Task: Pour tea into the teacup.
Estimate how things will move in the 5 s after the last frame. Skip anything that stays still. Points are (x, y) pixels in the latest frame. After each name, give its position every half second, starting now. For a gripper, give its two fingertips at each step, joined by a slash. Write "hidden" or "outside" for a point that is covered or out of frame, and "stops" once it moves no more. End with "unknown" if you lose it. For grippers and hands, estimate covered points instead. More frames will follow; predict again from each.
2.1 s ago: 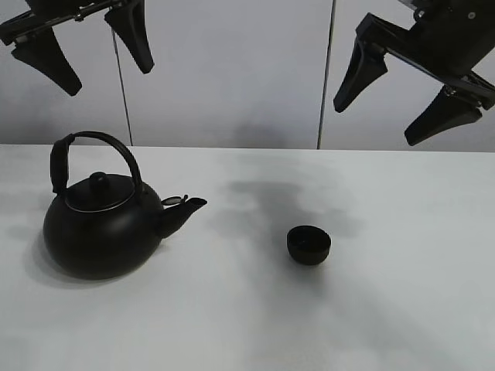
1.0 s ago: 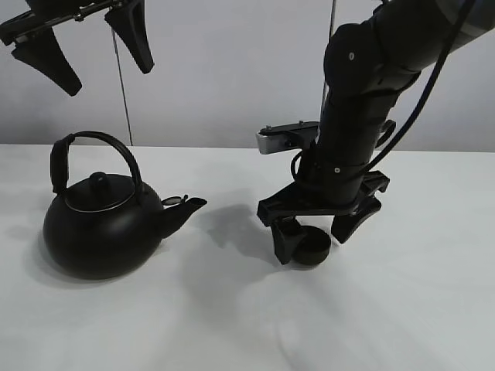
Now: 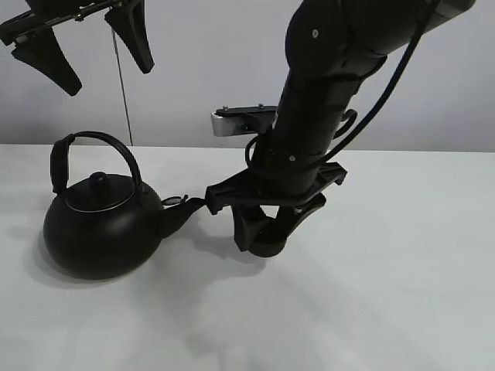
small black teacup: (265, 238) (260, 245) (256, 251) stops
right gripper: (242, 249)/(278, 237) (234, 255)/(283, 237) (226, 261)/(287, 237) (244, 213)/(314, 192) outside outside outside outside outside outside outside

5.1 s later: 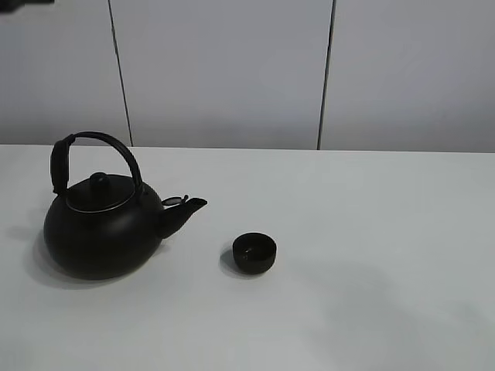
black teapot: (110, 216) (110, 216) (110, 216) (110, 216) (110, 216) (109, 215) (112, 215) (127, 213) (140, 211) (152, 210) (158, 208)
left gripper: outside outside outside (64, 177)/(82, 160) (72, 172)/(86, 160) (72, 165)/(81, 158) (77, 163)/(85, 156) (98, 158)/(106, 151) (116, 155)/(123, 148) (131, 153)/(138, 145) (140, 149)/(147, 142)

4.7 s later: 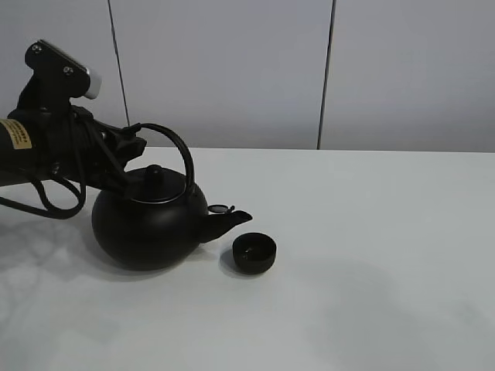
black teapot: (158, 209) (158, 207) (160, 203) (160, 202) (162, 203) (164, 204) (164, 204) (172, 189) (154, 198) (130, 214) (127, 222)
left gripper: (138, 151)/(145, 145) (142, 148)/(149, 141) (146, 145)/(153, 138) (148, 144)/(155, 137) (149, 144)/(156, 137) (153, 144)/(160, 137) (153, 144)/(160, 137) (146, 135)/(154, 128) (119, 147)/(127, 140) (90, 164)/(97, 157) (106, 159)/(114, 153)

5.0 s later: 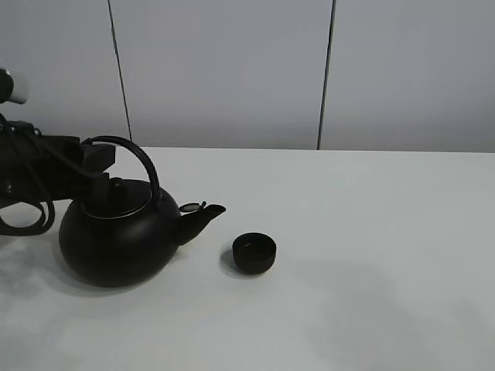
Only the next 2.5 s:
left gripper: (106, 159)/(114, 153) (112, 160)/(86, 150) (96, 121)/(77, 113) outside outside outside

